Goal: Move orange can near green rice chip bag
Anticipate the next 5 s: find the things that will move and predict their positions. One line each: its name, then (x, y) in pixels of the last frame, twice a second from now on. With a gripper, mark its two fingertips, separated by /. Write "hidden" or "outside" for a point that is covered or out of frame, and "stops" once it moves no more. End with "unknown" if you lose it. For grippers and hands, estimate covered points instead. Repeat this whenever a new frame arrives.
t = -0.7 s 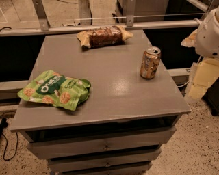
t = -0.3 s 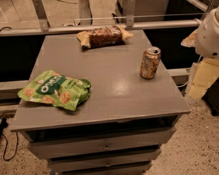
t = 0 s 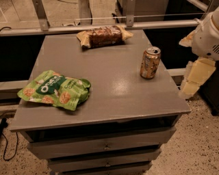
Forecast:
orange soda can: (150, 63) (150, 63) (150, 63) (150, 63) (150, 63) (151, 62) (153, 58) (154, 55) (139, 60) (118, 65) (103, 68)
robot gripper with yellow fingers: (183, 96)/(180, 43) (170, 86)/(175, 42) (160, 79)/(170, 41) (151, 74)/(165, 42) (145, 70)/(157, 44) (142, 65)/(151, 46) (144, 57)/(151, 43) (145, 51)/(150, 41) (130, 56)/(134, 45) (109, 62)/(112, 50) (94, 65)/(96, 53)

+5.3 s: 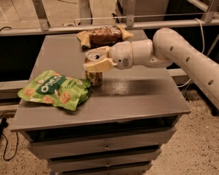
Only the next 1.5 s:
orange soda can: (94, 69) (90, 73) stops
robot gripper with yellow fingers: (85, 67)/(87, 54) (80, 70)/(82, 58) (78, 72)/(81, 59) (78, 74)/(80, 59)

